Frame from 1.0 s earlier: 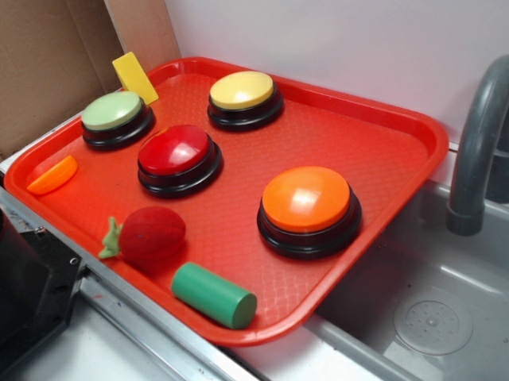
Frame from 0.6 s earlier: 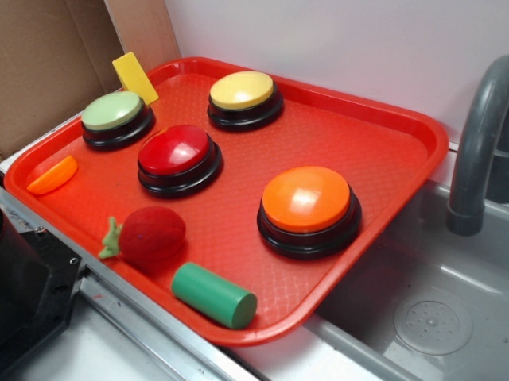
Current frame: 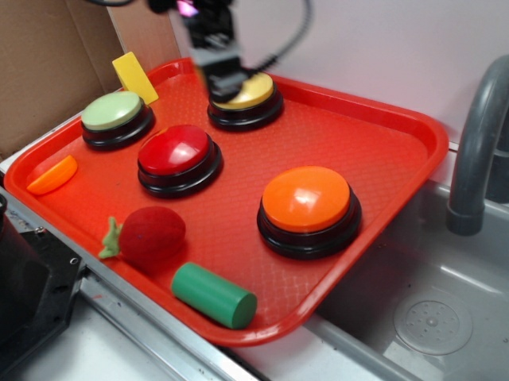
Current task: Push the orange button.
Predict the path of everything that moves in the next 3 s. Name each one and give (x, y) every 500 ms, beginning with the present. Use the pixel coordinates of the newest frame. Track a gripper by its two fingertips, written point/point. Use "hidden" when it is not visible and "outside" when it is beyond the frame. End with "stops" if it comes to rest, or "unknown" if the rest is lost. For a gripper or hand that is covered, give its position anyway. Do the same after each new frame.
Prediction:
robot's right gripper: (200, 35)/(221, 86) (289, 95)/(302, 142) (303, 178)/(313, 225) (327, 180)/(331, 229) (266, 76)/(270, 116) (208, 55)/(215, 85) (193, 37)/(199, 66)

